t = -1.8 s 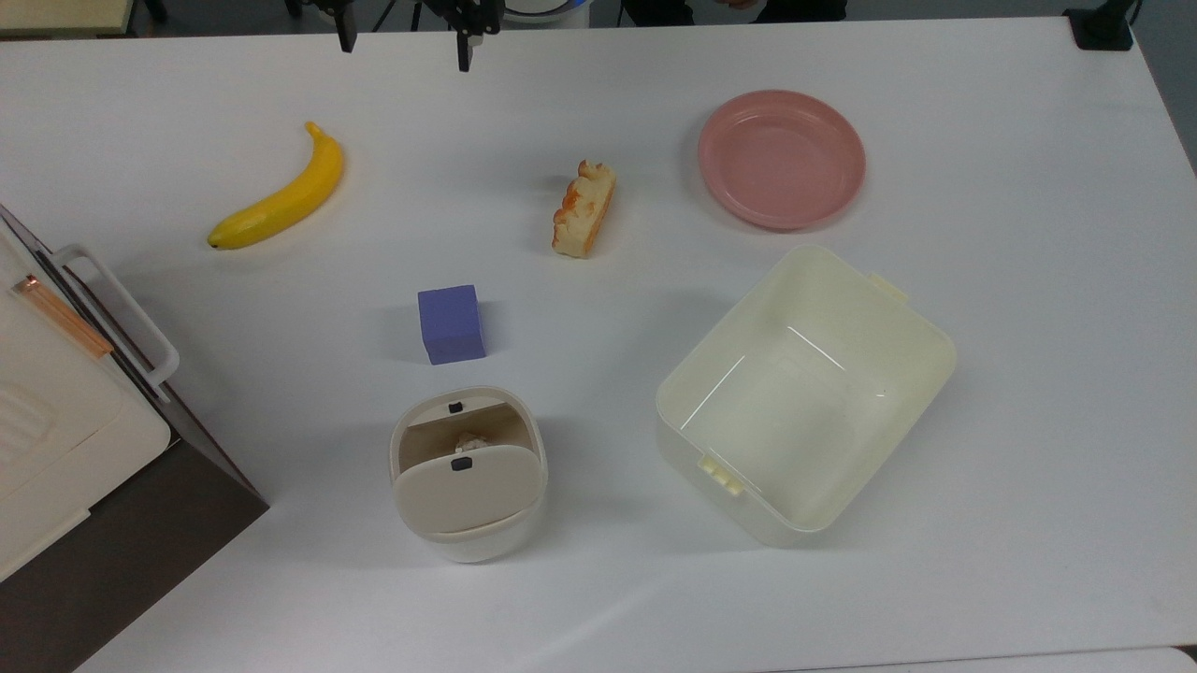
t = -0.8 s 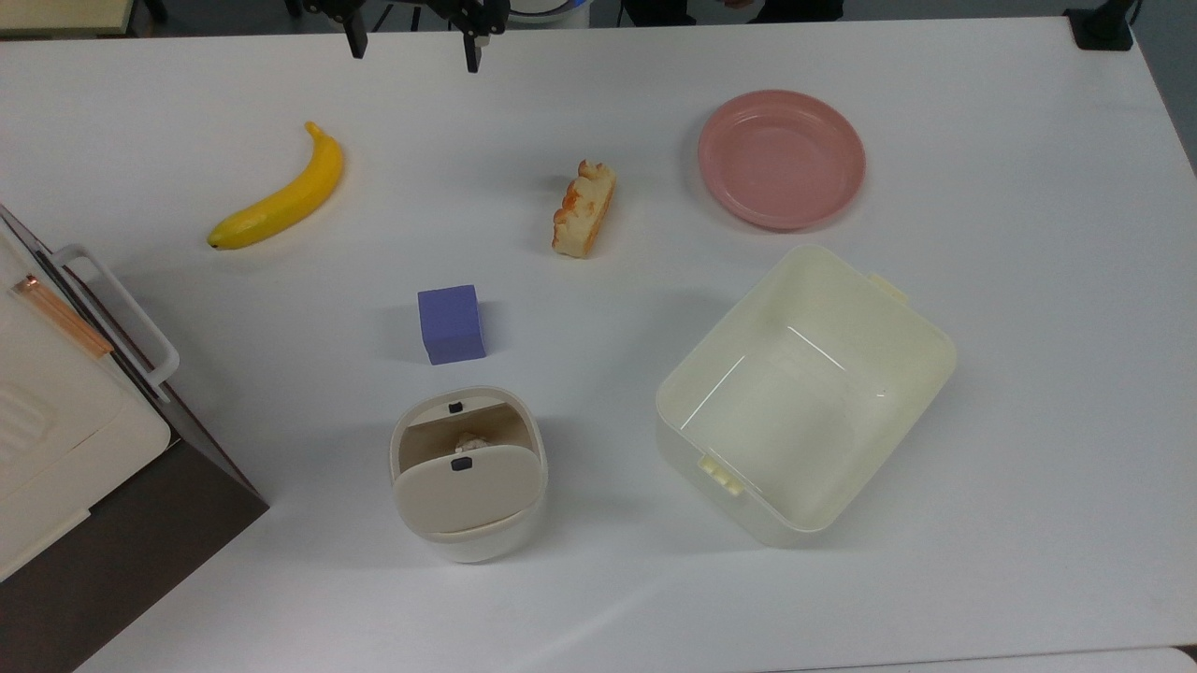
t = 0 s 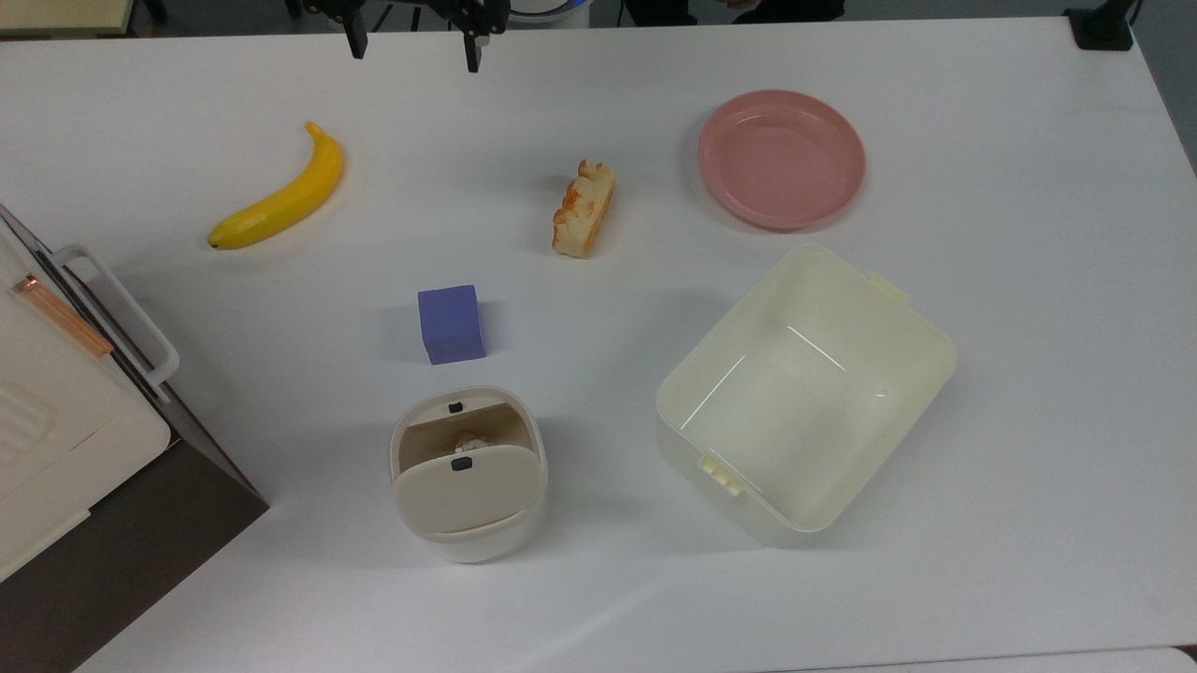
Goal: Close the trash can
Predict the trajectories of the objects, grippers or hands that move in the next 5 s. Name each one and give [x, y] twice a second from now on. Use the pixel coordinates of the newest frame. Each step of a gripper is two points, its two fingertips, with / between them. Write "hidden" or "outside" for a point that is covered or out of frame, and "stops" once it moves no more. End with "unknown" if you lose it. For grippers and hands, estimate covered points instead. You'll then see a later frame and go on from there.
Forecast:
gripper: [369, 55]/[472, 67] [369, 55]/[472, 67] [372, 60]/[471, 66] [407, 133]/[416, 135] [411, 134]/[412, 134] [411, 134]/[412, 134] [405, 153]/[406, 153] [405, 153]/[406, 153] [405, 153]/[406, 153] [402, 190]/[403, 191] [407, 294]/[408, 295]

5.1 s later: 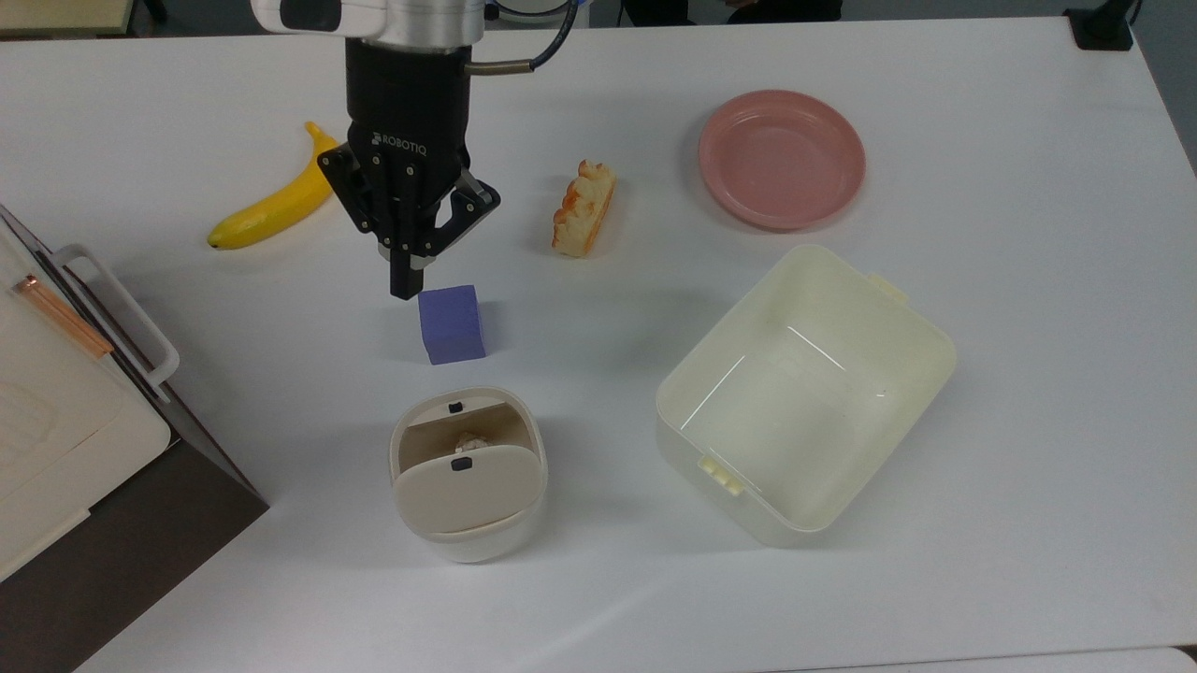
gripper: [405, 293]/[406, 294] [405, 293]/[406, 294] [413, 299]/[414, 299] [441, 350]/[442, 350] [465, 434]/[466, 435] [465, 484]/[466, 485] [458, 488]/[459, 488] [452, 443]/[453, 443] [451, 429]/[451, 430] [451, 417]/[452, 417] [449, 402]/[450, 402]

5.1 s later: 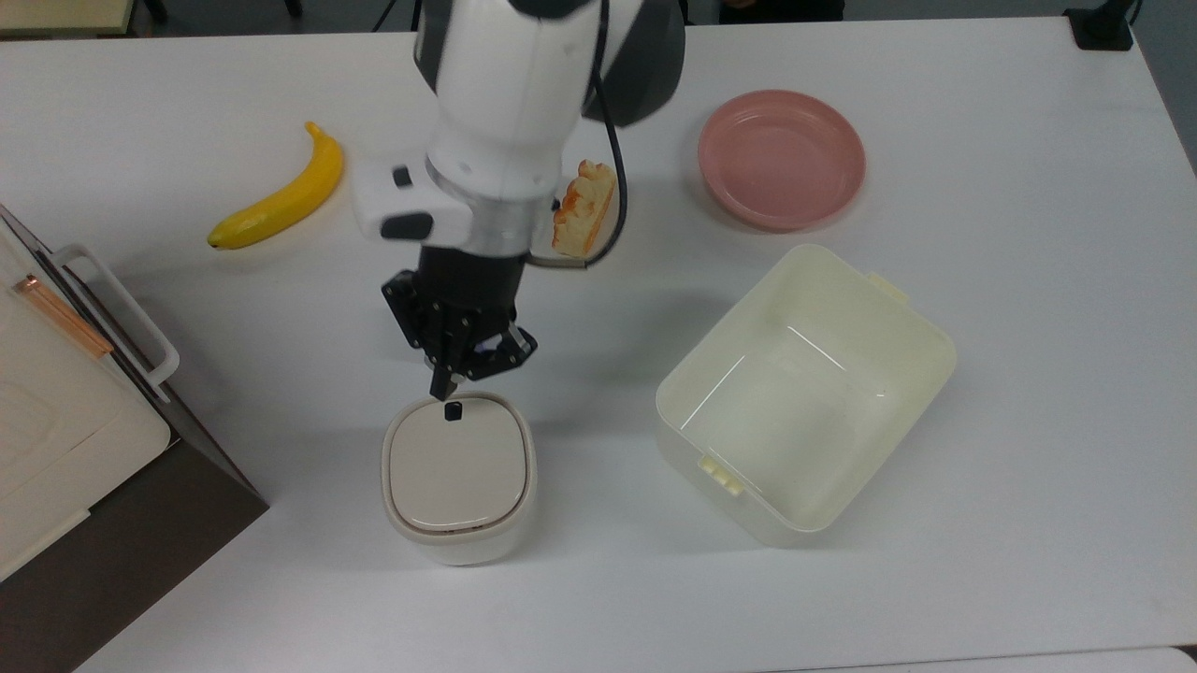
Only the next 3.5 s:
gripper: [445, 394]/[446, 394] [446, 271]/[447, 271] [436, 100]/[436, 100] [440, 85]/[441, 85] [424, 77]/[448, 79] [390, 63]/[489, 72] [392, 50]/[495, 58] [394, 48]/[496, 56]

